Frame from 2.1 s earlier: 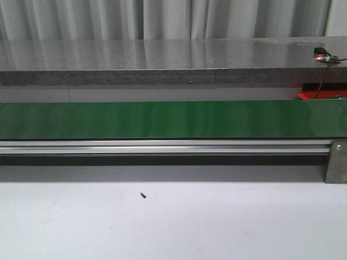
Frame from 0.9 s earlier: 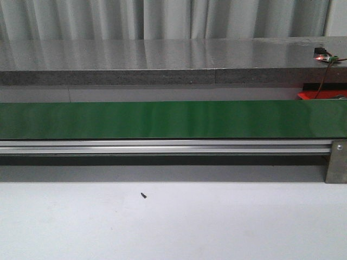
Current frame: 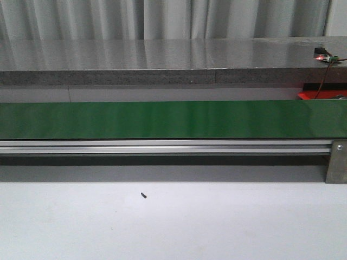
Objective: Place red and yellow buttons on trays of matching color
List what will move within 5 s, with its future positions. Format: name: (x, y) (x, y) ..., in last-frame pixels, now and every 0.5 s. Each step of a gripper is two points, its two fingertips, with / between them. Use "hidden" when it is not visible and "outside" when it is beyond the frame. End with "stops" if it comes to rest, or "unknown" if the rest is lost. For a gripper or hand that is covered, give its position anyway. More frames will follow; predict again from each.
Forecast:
yellow push button: hidden hidden hidden hidden (8, 106) (20, 106) (34, 106) (50, 106) (65, 106) (80, 105) (94, 105)

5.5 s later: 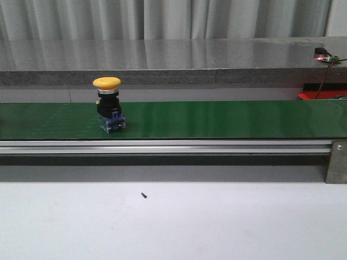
yellow push button: (109, 105) (124, 105) (140, 105) (156, 105) (172, 105) (189, 102) (198, 93) hidden hidden hidden hidden
red push button: hidden (1, 102) (8, 102) (21, 101) (35, 101) (52, 101) (66, 101) (81, 101) (97, 101) (112, 101) (128, 101)
robot's right gripper: outside outside (293, 38)/(304, 38) (191, 60)/(222, 55) (159, 80)/(189, 75) (174, 98)/(192, 94) (190, 70)/(208, 68) (296, 42)/(318, 41) outside outside outside

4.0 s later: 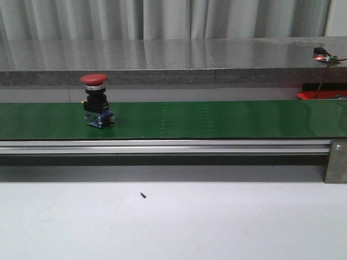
red push button: (97, 101) (112, 101) (128, 101) (145, 100) (161, 100) (180, 100) (195, 100) (211, 100) (229, 100) (238, 99) (283, 77)
robot's right gripper: outside outside outside outside outside outside (296, 67)/(329, 61) (240, 77)/(263, 75) (229, 78)/(249, 78) (232, 94)/(244, 94) (256, 60)/(269, 61)

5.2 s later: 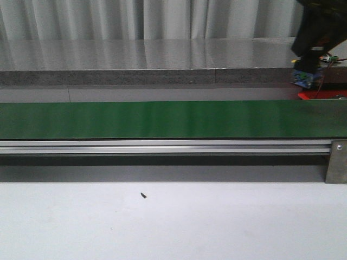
robot's right gripper: (295, 55)/(311, 57) outside outside outside outside outside outside outside outside outside outside

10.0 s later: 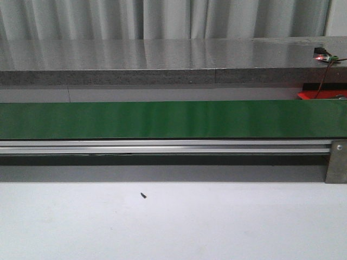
red push button: hidden hidden hidden hidden hidden hidden hidden hidden hidden (2, 105) (14, 103)

